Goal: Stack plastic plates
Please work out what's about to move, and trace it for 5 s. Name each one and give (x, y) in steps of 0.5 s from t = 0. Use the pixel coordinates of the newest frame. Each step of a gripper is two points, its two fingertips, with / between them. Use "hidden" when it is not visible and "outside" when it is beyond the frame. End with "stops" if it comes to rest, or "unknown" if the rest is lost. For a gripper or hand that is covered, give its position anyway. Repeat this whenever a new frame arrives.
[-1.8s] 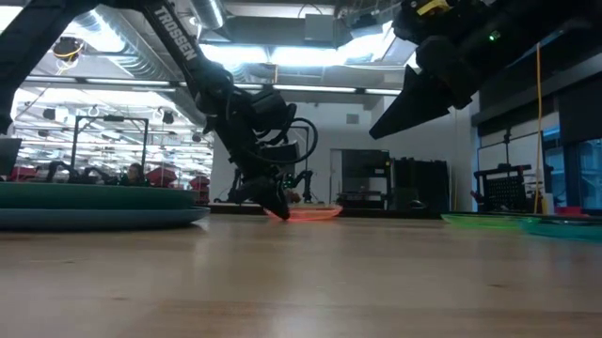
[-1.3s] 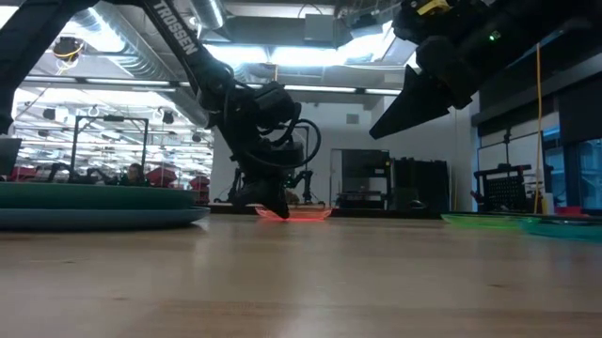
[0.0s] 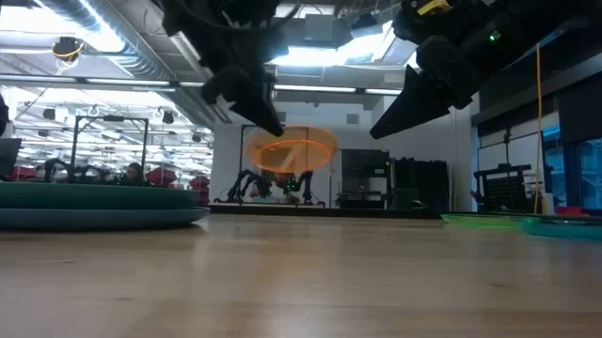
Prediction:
translucent orange plate: (293, 149) (250, 129) (207, 108) (139, 124) (90, 163) hidden hidden hidden hidden hidden hidden
robot's left gripper: (281, 134)/(281, 134) (251, 105)/(251, 105) (202, 85)/(202, 85) (129, 82)/(129, 82) (76, 151)/(76, 151) (79, 177)/(76, 179) (130, 142)/(119, 142) (207, 68)/(194, 58) (216, 89)/(206, 83) (219, 92)/(210, 85) (223, 95)/(216, 89)
robot's right gripper: (375, 128)/(379, 128) (382, 101)/(385, 102) (389, 90)/(390, 93) (389, 91)/(390, 94) (389, 91)/(390, 94) (389, 91)/(390, 95) (389, 92)/(390, 94) (409, 104)/(405, 110) (565, 190)/(565, 188) (593, 234)/(599, 226) (582, 238)/(582, 237)

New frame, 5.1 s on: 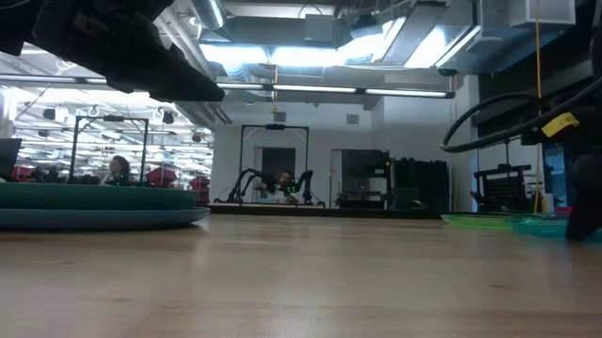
translucent teal plate: (568, 228) (495, 216) (436, 201) (394, 207) (379, 233) (379, 233) (381, 232) (343, 221) (270, 170) (188, 131) (107, 172)
robot's left gripper: (223, 95)/(216, 89) (222, 94)/(214, 88) (222, 94)/(214, 88) (222, 94)/(214, 88) (240, 118)/(227, 114) (326, 201)/(312, 214) (333, 235)/(325, 244) (320, 231)/(320, 231) (265, 130)/(264, 130) (173, 106)/(172, 106) (98, 162)/(98, 162)
robot's right gripper: (575, 236)/(575, 236) (508, 210)/(508, 210) (460, 163)/(460, 163) (430, 198)/(427, 198) (426, 168)/(410, 169) (435, 156)/(418, 160) (435, 156)/(418, 160) (434, 156)/(418, 159) (429, 156)/(415, 158) stops

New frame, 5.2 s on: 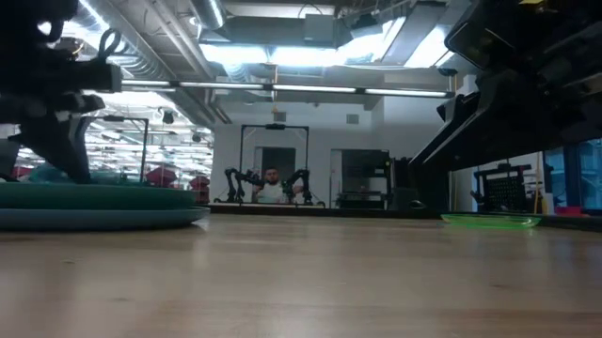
translucent lime green plate: (490, 221) (490, 221) (490, 221) (490, 221) (490, 221) (491, 221) (467, 214) (425, 202) (384, 191) (363, 207) (351, 227)
robot's left gripper: (85, 180)/(84, 181) (80, 182)/(72, 186) (176, 105)/(167, 100) (240, 110)/(230, 107) (245, 141)/(237, 141) (245, 142)/(237, 141) (245, 142)/(237, 142) (245, 142)/(237, 142) (245, 142)/(237, 142) (246, 142)/(238, 142) (258, 146)/(250, 147)
robot's right gripper: (427, 159)/(415, 161) (427, 159)/(415, 161) (439, 153)/(431, 154) (437, 169)/(441, 165) (469, 198)/(477, 191) (476, 217)/(485, 211) (474, 222)/(475, 222) (430, 198)/(430, 197) (408, 159)/(408, 158) (395, 202)/(395, 202) (394, 196)/(381, 195)

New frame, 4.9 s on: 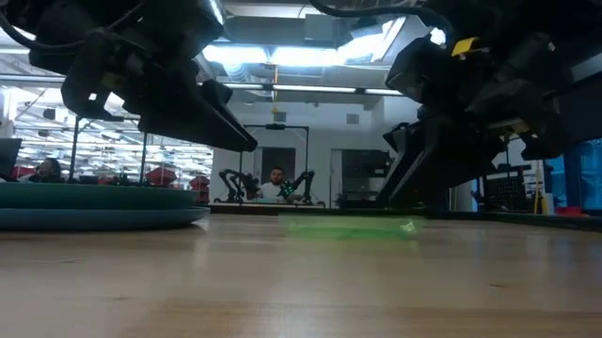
translucent lime green plate: (351, 226) (351, 228) (352, 229) (269, 184) (186, 140) hidden hidden hidden hidden hidden hidden
translucent orange plate: hidden hidden hidden hidden hidden hidden hidden hidden hidden (594, 238) (515, 238)
robot's left gripper: (255, 147)/(246, 146) (293, 187)/(284, 194) (318, 233)/(311, 241) (302, 212)/(301, 213) (208, 87)/(208, 87) (110, 144)/(110, 144) (93, 170)/(87, 173) (144, 138)/(132, 134) (146, 135)/(133, 131) (150, 133)/(138, 129) (171, 122)/(160, 117)
robot's right gripper: (393, 196)/(383, 196) (392, 192)/(377, 191) (392, 192)/(378, 192) (404, 152)/(389, 156) (492, 48)/(466, 65) (502, 71)/(481, 88) (546, 124)/(529, 136) outside outside outside (519, 206)/(519, 206)

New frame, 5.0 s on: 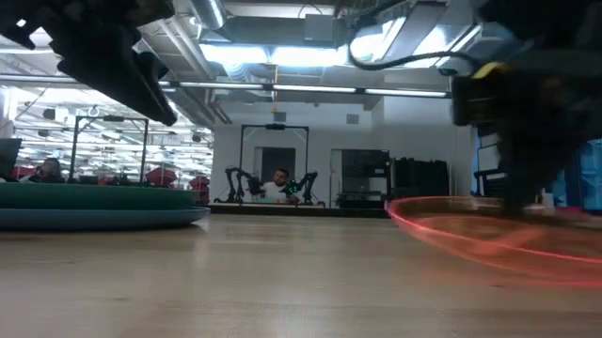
translucent orange plate: (515, 238) (392, 243) (392, 243) (337, 204) (281, 166) hidden hidden hidden hidden hidden hidden
robot's left gripper: (171, 122)/(160, 117) (221, 157)/(203, 159) (289, 199)/(263, 213) (311, 243)/(299, 251) (259, 177)/(258, 177) (172, 82)/(172, 82) (100, 148)/(100, 149) (84, 174)/(77, 179) (141, 119)/(134, 121) (177, 100)/(170, 97) (169, 91)/(168, 90)
robot's right gripper: (519, 206)/(519, 206) (409, 215)/(411, 218) (393, 188)/(395, 199) (375, 177)/(380, 185) (429, 72)/(425, 88) (453, 49)/(445, 68) (461, 45)/(450, 67) (460, 44)/(450, 67) (429, 64)/(429, 81) (402, 101)/(403, 104) (434, 85)/(434, 86)

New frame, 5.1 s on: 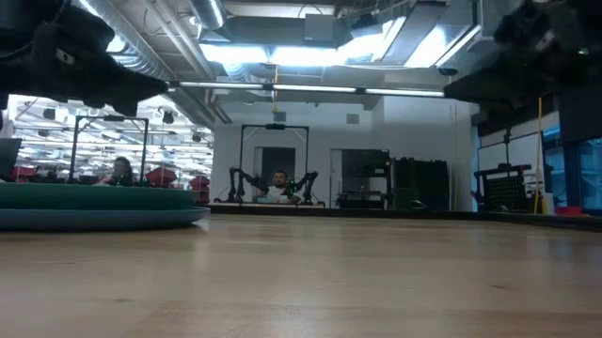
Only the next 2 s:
robot's left gripper: (165, 88)/(165, 87) (157, 76)/(157, 76) (153, 68)/(152, 67) (152, 79)/(151, 78) (153, 80)/(152, 79)
robot's right gripper: (446, 85)/(445, 86) (476, 81)/(475, 82) (479, 88)/(478, 89) (509, 75)/(507, 76) (513, 77)/(511, 78)

